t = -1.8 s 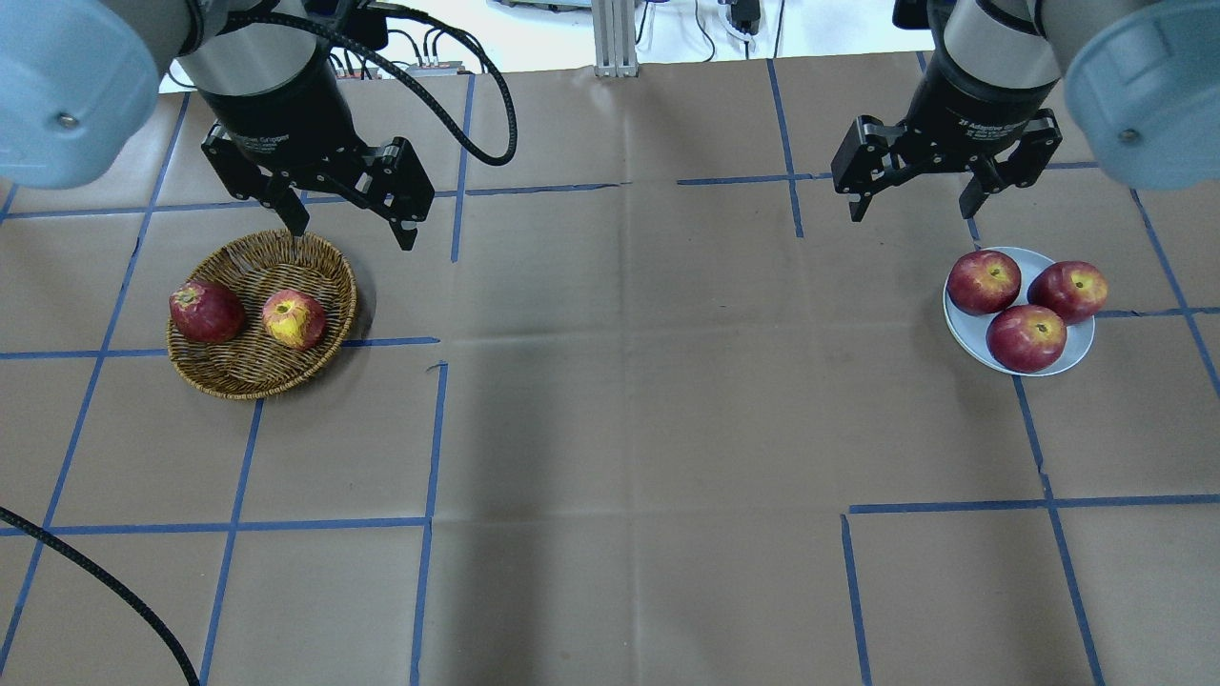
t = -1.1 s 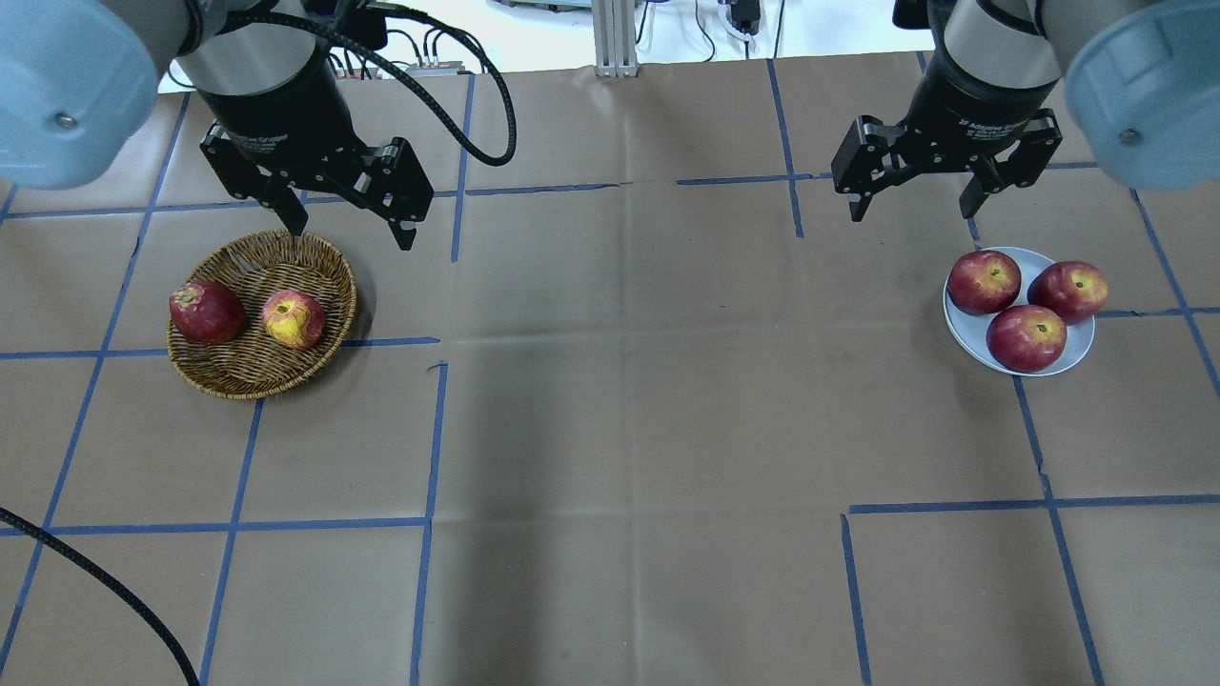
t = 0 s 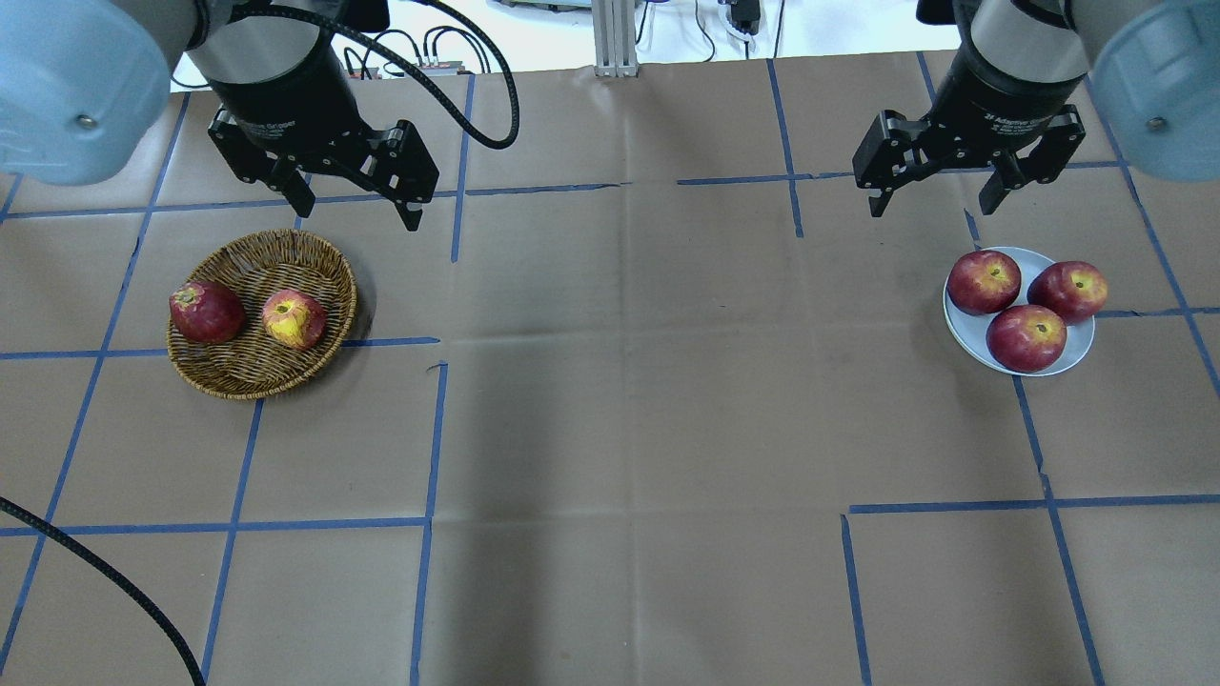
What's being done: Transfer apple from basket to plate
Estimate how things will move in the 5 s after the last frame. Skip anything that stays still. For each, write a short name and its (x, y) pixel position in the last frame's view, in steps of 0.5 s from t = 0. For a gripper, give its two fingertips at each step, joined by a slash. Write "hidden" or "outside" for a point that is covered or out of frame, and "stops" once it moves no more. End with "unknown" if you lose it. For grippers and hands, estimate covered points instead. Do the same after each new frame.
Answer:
red-yellow apple: (292, 318) (292, 318) (292, 318) (292, 318) (292, 318) (292, 318) (296, 307) (306, 279) (356, 262) (553, 284) (599, 301)
robot's left gripper: (315, 212)/(414, 223) (316, 239)/(407, 253) (262, 285)/(336, 301) (248, 299)/(312, 317) (255, 298)/(315, 316) (269, 312)/(326, 329) (279, 316)/(323, 329) (275, 278)/(310, 284) (387, 247)/(425, 251) (532, 281)/(569, 283) (582, 301)/(618, 303)

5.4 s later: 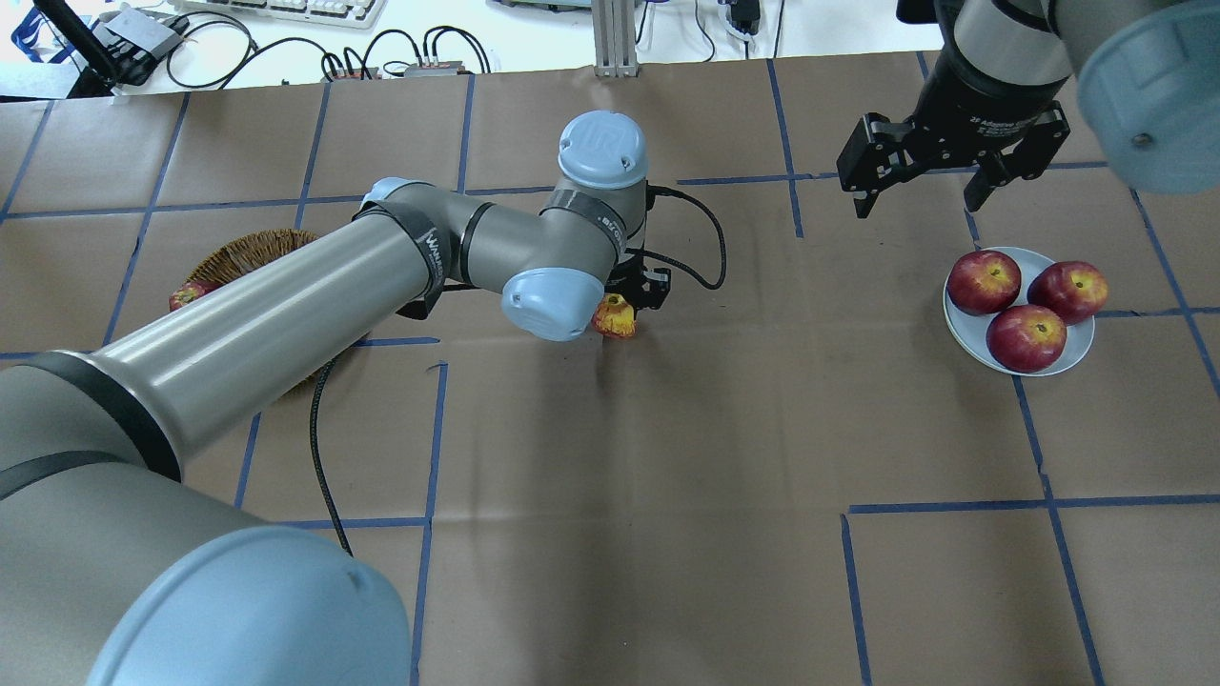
robot's left gripper: (595, 309)/(630, 311) (601, 312)/(638, 314) (597, 309)/(645, 312) (561, 253)/(633, 256) (415, 198)/(501, 203) (246, 185)/(345, 188) (226, 185)/(325, 187) stops
robot's right gripper: (864, 208)/(965, 203) (863, 211)/(964, 206) (863, 211)/(963, 206) (862, 213)/(963, 207) (862, 214)/(962, 208) (862, 211)/(962, 207) (803, 203)/(899, 199) (650, 234)/(736, 233) (587, 268)/(661, 270) (581, 297)/(650, 299) (596, 310)/(659, 310)

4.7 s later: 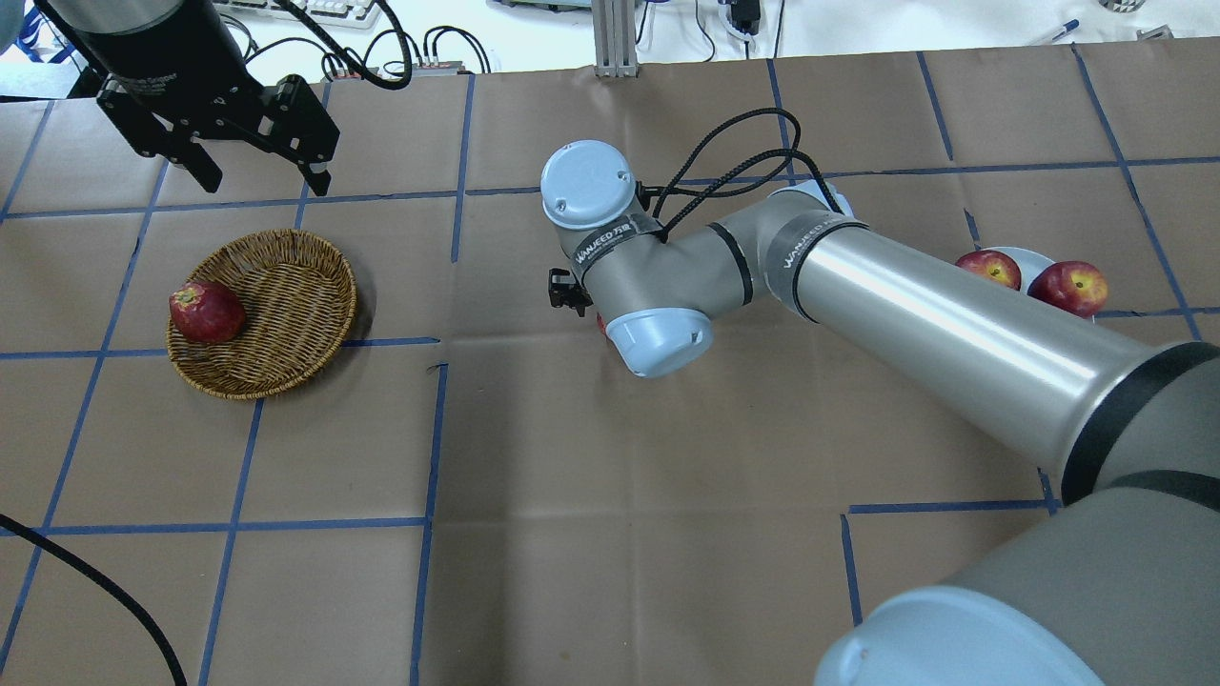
red-yellow apple: (621, 313) (621, 313) hidden (843, 183) (898, 193) (1005, 229) (1063, 263) (1061, 277) stops
robot's right gripper: (588, 306)/(655, 306) (600, 310)/(657, 310) (614, 281)/(652, 282) (733, 204)/(778, 202) (942, 176)/(992, 168) (1032, 220)/(1079, 214) (1034, 263)/(1077, 259) (1031, 278)/(1073, 274) (1034, 271)/(1097, 266) (1044, 214)/(1127, 207) (989, 170)/(1085, 168)

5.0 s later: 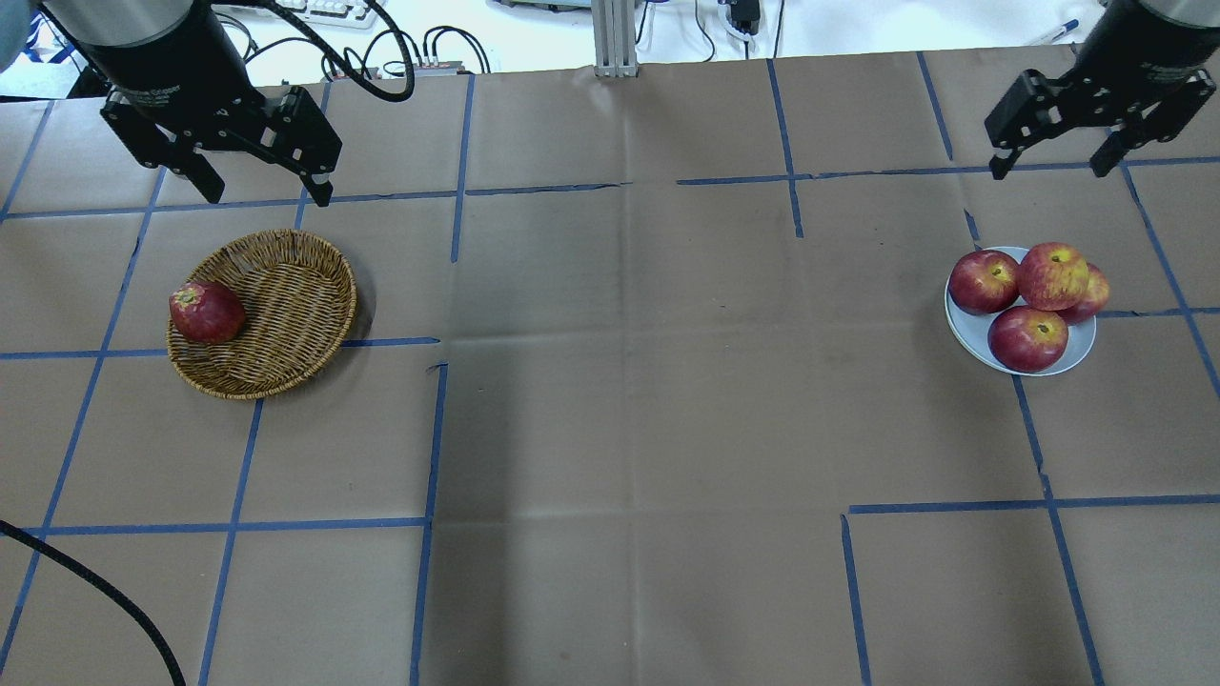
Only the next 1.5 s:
robot's right gripper: (984, 170)/(1081, 169) (840, 202)/(941, 200) (831, 227)/(931, 222) (856, 220)/(958, 216)

